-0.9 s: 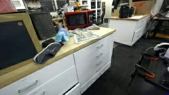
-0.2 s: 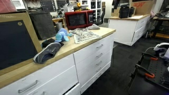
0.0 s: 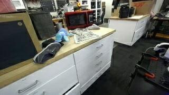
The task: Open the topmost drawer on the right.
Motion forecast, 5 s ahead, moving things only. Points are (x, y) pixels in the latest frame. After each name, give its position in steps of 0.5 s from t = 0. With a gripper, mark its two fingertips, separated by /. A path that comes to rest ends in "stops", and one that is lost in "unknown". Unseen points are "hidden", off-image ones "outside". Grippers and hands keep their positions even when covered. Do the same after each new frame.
gripper: (115, 9)/(113, 6) (115, 9)/(113, 6) (115, 9)/(113, 6) (115, 10)/(113, 6) (115, 15)/(112, 14) (118, 22)/(112, 23) (123, 29)/(116, 30) (123, 34)/(115, 35) (123, 37)/(115, 38) (123, 38)/(115, 39) (121, 43)/(113, 41)

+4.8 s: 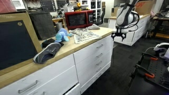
gripper: (122, 41)/(114, 40) (119, 45)/(112, 43) (116, 46)/(109, 44) (115, 46)/(108, 44) (114, 47)/(107, 44) (110, 47)/(104, 43) (108, 49)/(102, 45) (107, 48)/(101, 44) (107, 50)/(102, 46) stops

